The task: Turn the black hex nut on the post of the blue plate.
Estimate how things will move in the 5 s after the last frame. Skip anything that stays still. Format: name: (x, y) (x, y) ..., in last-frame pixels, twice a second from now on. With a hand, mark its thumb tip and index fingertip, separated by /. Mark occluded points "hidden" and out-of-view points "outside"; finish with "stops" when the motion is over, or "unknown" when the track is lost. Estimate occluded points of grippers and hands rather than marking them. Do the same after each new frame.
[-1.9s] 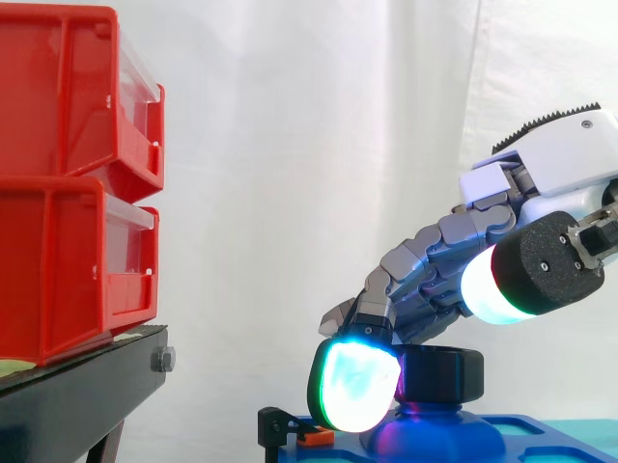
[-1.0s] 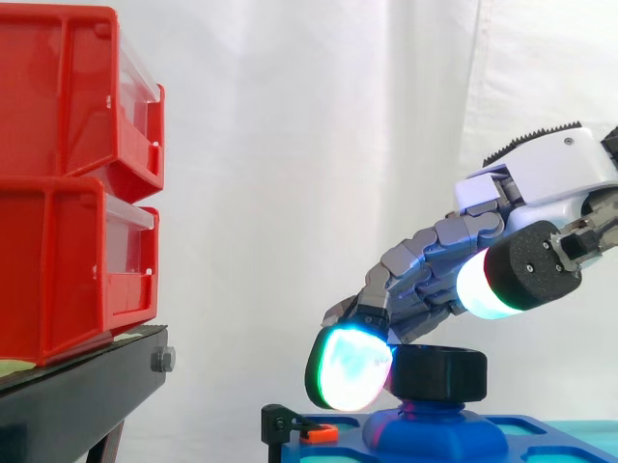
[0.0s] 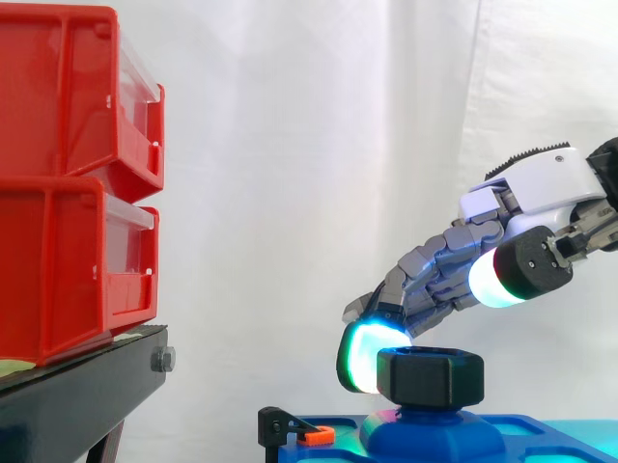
five-fingered robot hand: (474, 287)/(372, 390) (450, 252)/(345, 369) (427, 218)/(319, 349) (435, 236)/(330, 368) (444, 254)/(341, 387) (452, 266)/(355, 396) (457, 262)/(371, 385) (454, 232)/(376, 351) (451, 220)/(363, 363) (455, 227)/(354, 397) (458, 245)/(358, 402)

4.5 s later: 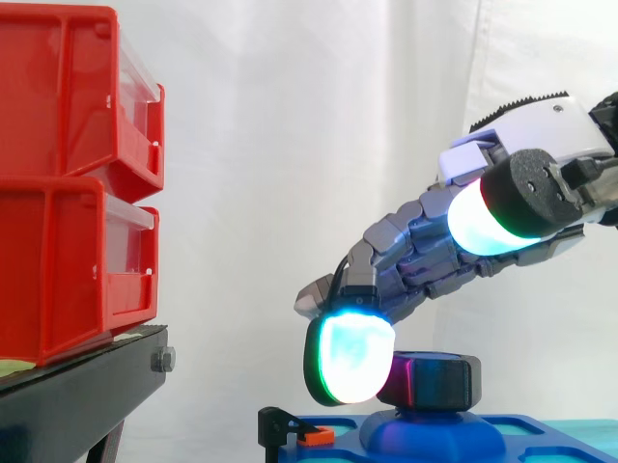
five-fingered robot hand: (455, 227)/(354, 397) (458, 245)/(358, 402) (462, 263)/(361, 406) (462, 259)/(366, 393) (461, 249)/(371, 376) (456, 232)/(368, 355) (430, 203)/(328, 352) (422, 221)/(313, 394) (434, 256)/(331, 431) (445, 278)/(352, 448) (445, 272)/(357, 436)

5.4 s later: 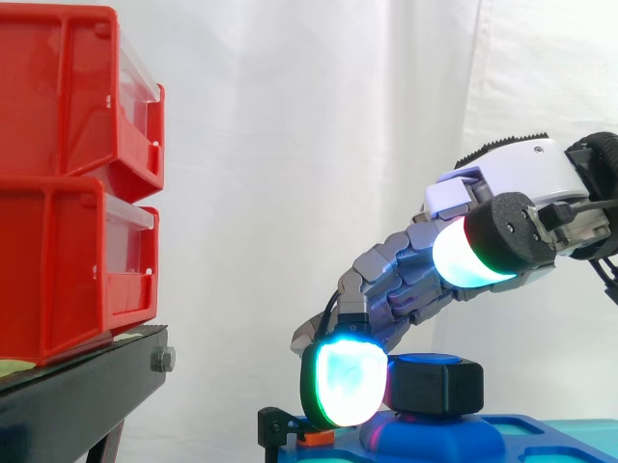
five-fingered robot hand: (438, 258)/(351, 420) (435, 247)/(345, 403) (441, 244)/(351, 392) (452, 247)/(361, 386) (457, 233)/(373, 367) (436, 192)/(348, 333) (441, 217)/(351, 365) (446, 242)/(354, 397) (450, 258)/(354, 413) (451, 260)/(350, 402) (459, 260)/(358, 395)

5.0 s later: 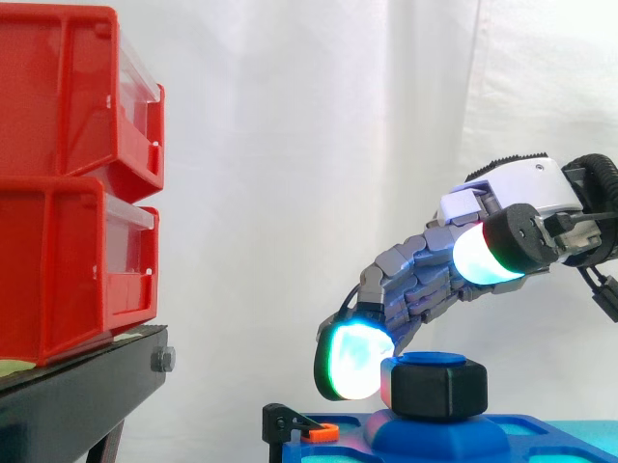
five-fingered robot hand: (459, 260)/(358, 395) (471, 256)/(375, 387) (463, 215)/(374, 353) (457, 232)/(364, 377) (451, 248)/(354, 401) (450, 256)/(351, 407) (454, 260)/(351, 402) (459, 261)/(357, 395) (461, 243)/(363, 376) (452, 200)/(357, 341) (445, 205)/(346, 357)

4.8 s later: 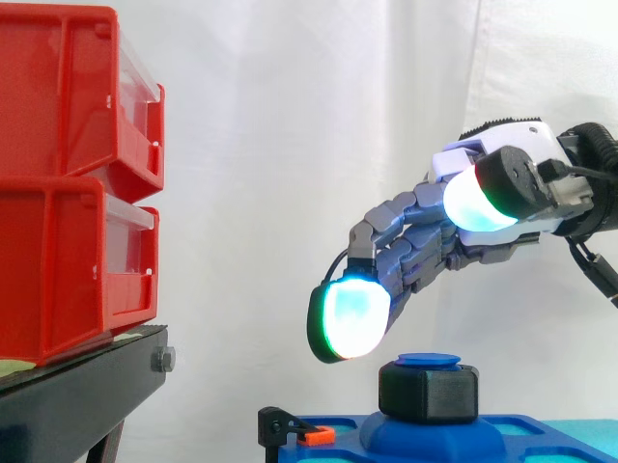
five-fingered robot hand: (450, 205)/(353, 352) (437, 205)/(336, 364) (437, 236)/(336, 393) (441, 256)/(342, 411) (444, 264)/(347, 415) (454, 274)/(348, 412) (462, 278)/(355, 405) (467, 277)/(367, 399) (454, 258)/(353, 386) (442, 240)/(339, 372) (429, 221)/(325, 359)

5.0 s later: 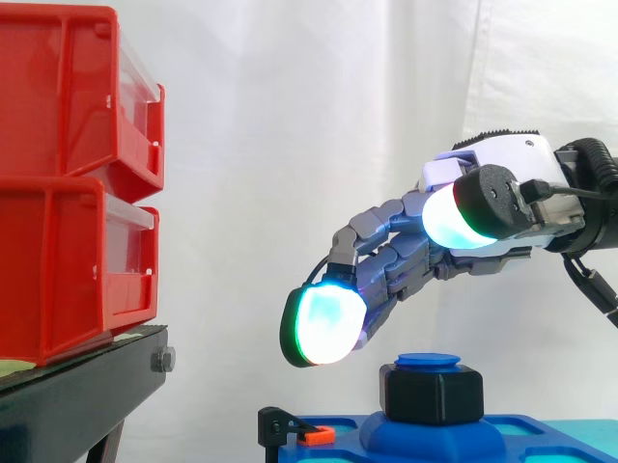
five-fingered robot hand: (429, 221)/(325, 359) (434, 263)/(325, 391) (441, 287)/(324, 410) (448, 302)/(323, 418) (469, 333)/(327, 419) (482, 357)/(337, 415) (482, 368)/(347, 410) (483, 379)/(355, 405) (483, 385)/(355, 407) (483, 392)/(354, 409) (483, 396)/(353, 410)

